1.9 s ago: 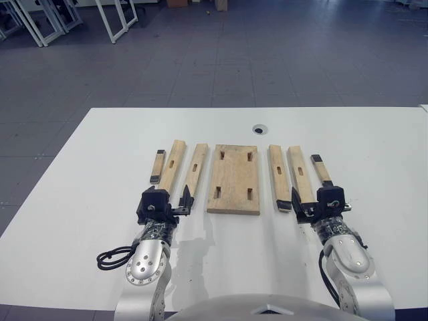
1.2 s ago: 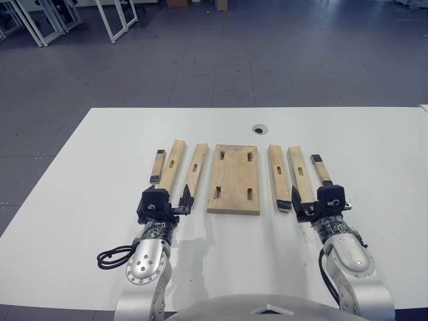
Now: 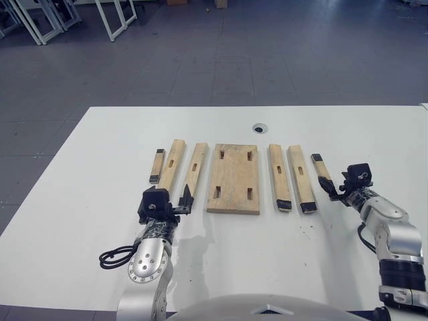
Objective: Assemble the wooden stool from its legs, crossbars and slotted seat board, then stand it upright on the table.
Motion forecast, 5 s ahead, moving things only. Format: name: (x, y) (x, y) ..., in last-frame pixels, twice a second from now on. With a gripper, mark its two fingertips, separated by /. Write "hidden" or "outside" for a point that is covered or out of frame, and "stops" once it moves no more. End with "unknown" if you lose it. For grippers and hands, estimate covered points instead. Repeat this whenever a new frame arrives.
short wooden crossbar with black ends: (322, 171) (321, 171) (291, 148) (240, 153) (234, 146) (226, 149) (225, 152) (209, 149) (169, 146) (162, 147) (162, 151)
left gripper: (154, 185)/(187, 184) (154, 183)/(187, 182) (194, 154)/(211, 153) (222, 130)/(229, 125) (220, 130)/(225, 127) (218, 131)/(222, 129) (218, 133)/(223, 130) (202, 131)/(206, 129) (158, 123)/(166, 126) (149, 122)/(158, 127) (149, 129)/(157, 133)
right gripper: (318, 177)/(343, 173) (318, 178)/(334, 175) (291, 159)/(303, 154) (243, 165)/(254, 157) (236, 159)/(247, 151) (228, 162)/(239, 153) (227, 164)/(238, 155) (232, 168)/(248, 155) (244, 183)/(268, 166) stops

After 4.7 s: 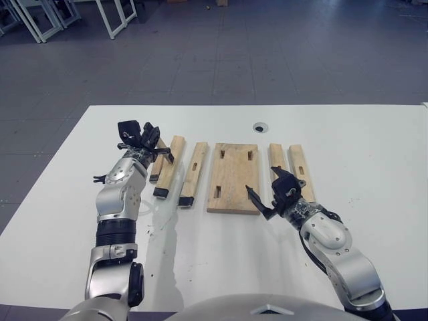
short wooden crossbar with black ends: (163, 147) (161, 154) (160, 161) (160, 167) (164, 167) (167, 167) (168, 168) (170, 170) (170, 170) (170, 169) (168, 119)
short wooden crossbar with black ends: (158, 167) hidden hidden hidden hidden (147, 165) (147, 165) hidden (147, 165) stops
slotted wooden leg: (170, 167) (169, 174) (169, 182) (169, 189) (174, 189) (177, 189) (178, 189) (179, 191) (179, 191) (180, 190) (194, 139)
left gripper: (149, 123)/(158, 128) (148, 133)/(157, 136) (148, 143)/(155, 144) (148, 150)/(156, 152) (154, 150)/(165, 157) (152, 133)/(168, 141) (135, 101)/(162, 99) (144, 145)/(176, 145) (150, 192)/(184, 193) (161, 212)/(183, 212) (183, 170)/(195, 169)
right gripper: (245, 185)/(271, 167) (246, 185)/(271, 167) (246, 185)/(271, 167) (246, 185)/(272, 167) (246, 184)/(272, 166) (246, 182)/(272, 165) (247, 181)/(273, 163) (249, 183)/(275, 166) (253, 186)/(279, 169) (257, 178)/(284, 162) (253, 147)/(272, 139)

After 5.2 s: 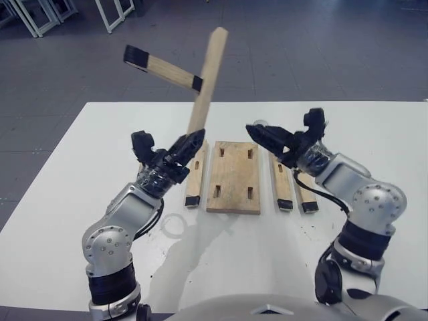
short wooden crossbar with black ends: (166, 70) (219, 71) (238, 80) (257, 89) (281, 78) (243, 119) (231, 139) (228, 150) (234, 151) (237, 152) (233, 149)
slotted wooden leg: (207, 90) (270, 82) (282, 97) (294, 112) (310, 96) (272, 131) (261, 147) (260, 154) (266, 153) (269, 153) (265, 148)
slotted wooden seat board: (235, 179) (235, 179) (235, 179) (235, 179) (229, 184) (208, 205) (209, 211) (217, 211) (228, 212) (232, 214) (232, 213)
left gripper: (197, 132)/(205, 129) (235, 145)/(242, 144) (218, 153)/(230, 160) (202, 162)/(218, 175) (206, 182)/(211, 199) (184, 202)/(186, 221) (184, 206)/(187, 226) (192, 207)/(195, 228) (213, 208)/(219, 233) (219, 210)/(226, 235) (220, 209)/(228, 233)
right gripper: (246, 126)/(255, 125) (248, 78)/(239, 101) (261, 94)/(254, 109) (275, 110)/(269, 117) (286, 99)/(289, 104) (250, 139)/(262, 134) (240, 158)/(254, 149) (241, 169)/(255, 157) (249, 169)/(261, 155) (252, 169)/(264, 155) (262, 181)/(270, 162)

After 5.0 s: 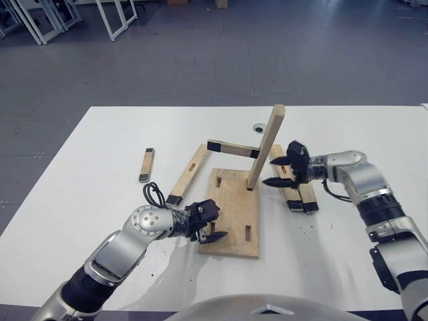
slotted wooden leg: (303, 179) (303, 179) (303, 179) (302, 179) (302, 178) (302, 178) (269, 170) (237, 161) (219, 158) (193, 142) (177, 134)
left gripper: (220, 209)/(228, 233) (219, 207)/(229, 230) (218, 205)/(229, 227) (217, 202)/(229, 223) (217, 201)/(230, 221) (219, 201)/(232, 221) (223, 183)/(235, 197) (228, 165)/(239, 172) (230, 152)/(240, 156) (208, 135)/(214, 139) (195, 129)/(201, 134)
right gripper: (262, 181)/(270, 162) (290, 1)/(313, 0) (292, 70)/(317, 68) (295, 138)/(320, 135) (298, 182)/(320, 179) (301, 190)/(316, 185) (281, 192)/(293, 182) (262, 195)/(270, 178) (254, 187)/(256, 169) (255, 203)/(262, 186) (251, 224)/(265, 204)

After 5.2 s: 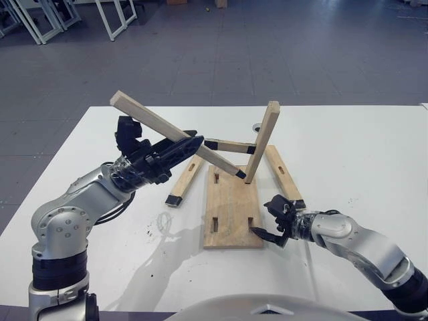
short wooden crossbar with black ends: (230, 146) (233, 154) (235, 162) (237, 167) (237, 165) (238, 162) (239, 158) (239, 155) stops
slotted wooden leg: (179, 136) (187, 152) (195, 168) (200, 178) (201, 177) (203, 173) (206, 166) (207, 161) (210, 159) (211, 159) (213, 158)
slotted wooden seat board: (233, 207) (244, 212) (256, 217) (263, 220) (262, 220) (262, 218) (262, 215) (261, 212) stops
left gripper: (197, 132)/(204, 138) (203, 148)/(211, 157) (209, 164)/(217, 175) (213, 174)/(222, 186) (213, 173)/(222, 185) (214, 170)/(224, 181) (215, 164)/(225, 175) (216, 159)/(226, 170) (218, 158)/(228, 168) stops
right gripper: (250, 228)/(264, 205) (266, 224)/(277, 200) (281, 221)/(290, 195) (290, 219)/(298, 193) (290, 219)/(298, 193) (289, 217)/(297, 192) (287, 215)/(295, 191) (285, 214)/(294, 190) (284, 214)/(293, 190) (265, 187)/(276, 173) (228, 130)/(239, 123)

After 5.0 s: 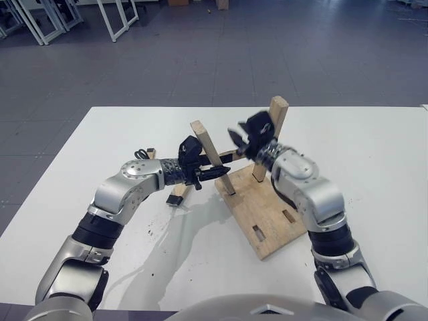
short wooden crossbar with black ends: (147, 165) (147, 165) hidden hidden (147, 165) (147, 165) (147, 165) (147, 165) (160, 154) (191, 127) (209, 110)
slotted wooden leg: (213, 158) (215, 158) (212, 153) (209, 149) stops
slotted wooden seat board: (261, 211) (262, 211) (258, 207) (253, 203) stops
left gripper: (221, 158)/(231, 169) (223, 159)/(233, 169) (220, 153)/(229, 165) (218, 148)/(226, 161) (211, 189)/(218, 203) (147, 154)/(174, 155) (145, 163)/(165, 163) (143, 171)/(155, 172) (152, 168)/(162, 169) (181, 147)/(192, 148) (198, 134)/(210, 136)
right gripper: (228, 130)/(239, 123) (241, 150)/(250, 144) (249, 157)/(258, 150) (257, 164)/(265, 156) (261, 218)/(267, 209) (263, 203)/(270, 195) (260, 193)/(268, 185) (256, 183)/(267, 175) (243, 157)/(255, 150) (216, 107)/(229, 102) (199, 77)/(213, 73)

